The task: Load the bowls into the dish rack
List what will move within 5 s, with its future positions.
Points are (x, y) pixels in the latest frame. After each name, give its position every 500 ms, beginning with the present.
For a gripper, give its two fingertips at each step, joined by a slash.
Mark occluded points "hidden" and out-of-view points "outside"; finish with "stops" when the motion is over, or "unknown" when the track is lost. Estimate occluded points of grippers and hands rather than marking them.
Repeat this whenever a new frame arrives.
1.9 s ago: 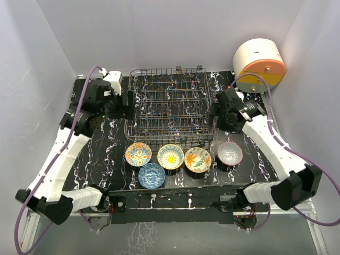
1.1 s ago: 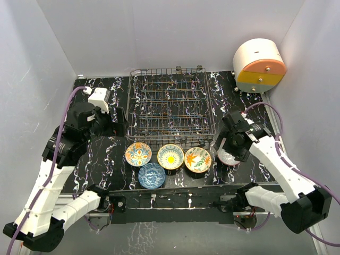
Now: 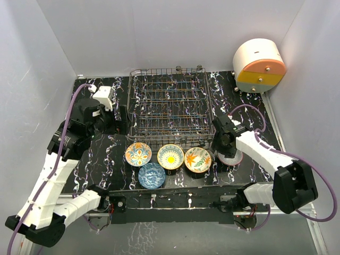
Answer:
grey bowl with red rim: (230, 154) (233, 152) (236, 150) (239, 142) (219, 99) (166, 80) (144, 78) (140, 80) (140, 81) (141, 82) (143, 83)
robot's left gripper: (113, 120)/(132, 123) (113, 120)/(133, 123) (113, 120)/(132, 123) (113, 120)/(132, 123) (111, 118)/(131, 121) (103, 114)/(124, 116) (99, 116)/(121, 117) (97, 117)/(119, 118) stops
robot's right gripper: (215, 152)/(225, 156) (218, 153)/(225, 155) (226, 152)/(227, 152) (229, 134)/(229, 134) (210, 80)/(211, 80) (159, 69)/(160, 69) (143, 71)/(144, 71) (142, 74)/(142, 74) (141, 76)/(142, 76) (144, 75)/(144, 76) (146, 77)/(146, 77)

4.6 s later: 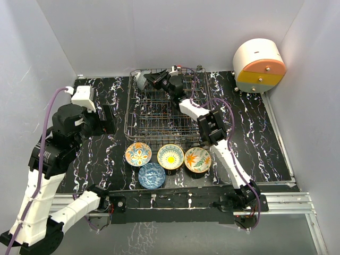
grey bowl with red rim: (141, 80) (143, 83) (147, 84) (153, 85) (157, 87) (157, 90) stops
robot's right gripper: (145, 74)/(145, 75) (146, 78)/(146, 78) (148, 83)/(148, 84) (151, 88)/(152, 91) (154, 88)/(157, 95) (151, 87)/(154, 96) (144, 90)/(148, 100) (144, 81)/(148, 90) (171, 109)/(183, 113) (186, 174)/(198, 173) (185, 171)/(196, 168)

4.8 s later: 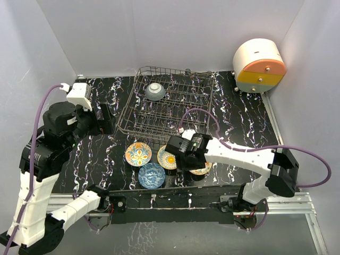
cream bowl with orange flower and leaves: (198, 162) (198, 162) (195, 156) (187, 136) (178, 116) (170, 90) (163, 75) (166, 74) (169, 79) (172, 83) (176, 86)
robot's left gripper: (94, 117)/(116, 118) (92, 118)/(114, 119) (91, 120)/(114, 120) (91, 120)/(113, 121) (90, 121)/(113, 121) (88, 121)/(111, 121) (89, 120)/(111, 120) (90, 118)/(113, 119) (91, 118)/(114, 119) stops
robot's right gripper: (183, 170)/(195, 168) (184, 170)/(194, 166) (188, 169)/(191, 168) (184, 166)/(185, 166) (168, 119)/(169, 119) (160, 83)/(161, 83) (163, 66)/(163, 66) (166, 67)/(167, 67) (170, 76)/(170, 76) (172, 79)/(172, 79) (176, 87)/(177, 90)

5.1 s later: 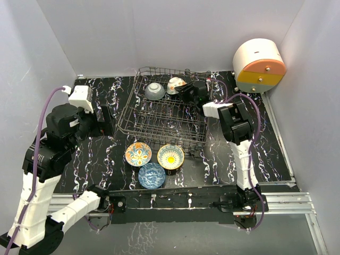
blue patterned bowl: (152, 176) (152, 176) (152, 176) (152, 176) (152, 176) (152, 176) (151, 177) (150, 162) (148, 137) (169, 98) (186, 79)
robot's left gripper: (94, 118)/(116, 119) (92, 118)/(115, 119) (90, 120)/(113, 122) (83, 117)/(107, 119) (57, 116)/(84, 113) (51, 120)/(78, 115) (50, 125)/(77, 119) (49, 127)/(76, 121) (45, 127)/(73, 121) (49, 122)/(76, 117) (59, 117)/(85, 112)
robot's right gripper: (176, 88)/(178, 91) (174, 90)/(177, 97) (170, 92)/(176, 102) (148, 98)/(162, 101) (136, 176)/(148, 169) (138, 187)/(147, 179) (139, 189)/(145, 184) (144, 187)/(145, 186) (125, 166)/(126, 165) (170, 88)/(170, 88) (189, 74)/(189, 74)

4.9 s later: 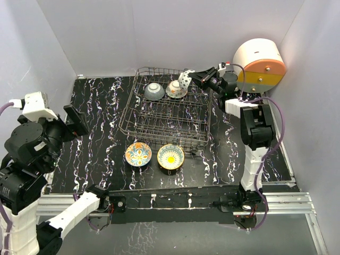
blue patterned bowl: (185, 79) (189, 81) (191, 84) (191, 84) (189, 81) (190, 81) (194, 81) (194, 86) (194, 85) (193, 76) (192, 79)
robot's left gripper: (58, 118)/(84, 113) (67, 113)/(92, 109) (72, 110)/(96, 106) (72, 110)/(97, 105) (73, 109)/(98, 105) (71, 114)/(96, 109) (73, 113)/(98, 109) (73, 114)/(98, 110) (73, 116)/(98, 111) (72, 118)/(97, 113) (76, 118)/(100, 114)
robot's right gripper: (189, 74)/(189, 75) (196, 72)/(196, 72) (196, 77)/(196, 78) (197, 79)/(197, 80) (185, 69)/(185, 69) (195, 77)/(195, 78) (195, 69)/(195, 69) (195, 77)/(195, 78) (196, 80)/(196, 81) (195, 70)/(195, 71) (194, 74)/(194, 75)

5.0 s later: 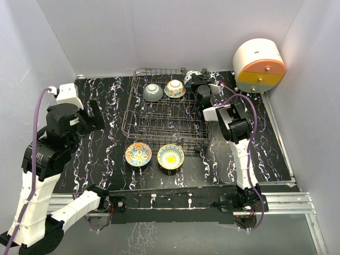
blue patterned bowl: (192, 80) (194, 85) (193, 90) (192, 89) (196, 83) (195, 85) (195, 91) (197, 91) (198, 88) stops
robot's left gripper: (76, 118)/(100, 114) (79, 118)/(102, 114) (77, 120)/(101, 115) (76, 122)/(100, 117) (78, 121)/(102, 118) (84, 117)/(108, 116) (83, 118)/(107, 117) (82, 120)/(105, 118) (81, 121)/(105, 120) stops
robot's right gripper: (194, 74)/(194, 75) (196, 81)/(196, 81) (196, 86)/(196, 87) (194, 84)/(194, 84) (199, 75)/(199, 76) (197, 80)/(197, 81) (198, 87)/(198, 88) (203, 94)/(202, 97) (201, 93)/(203, 98) (191, 68)/(199, 75) (188, 91)/(197, 96)

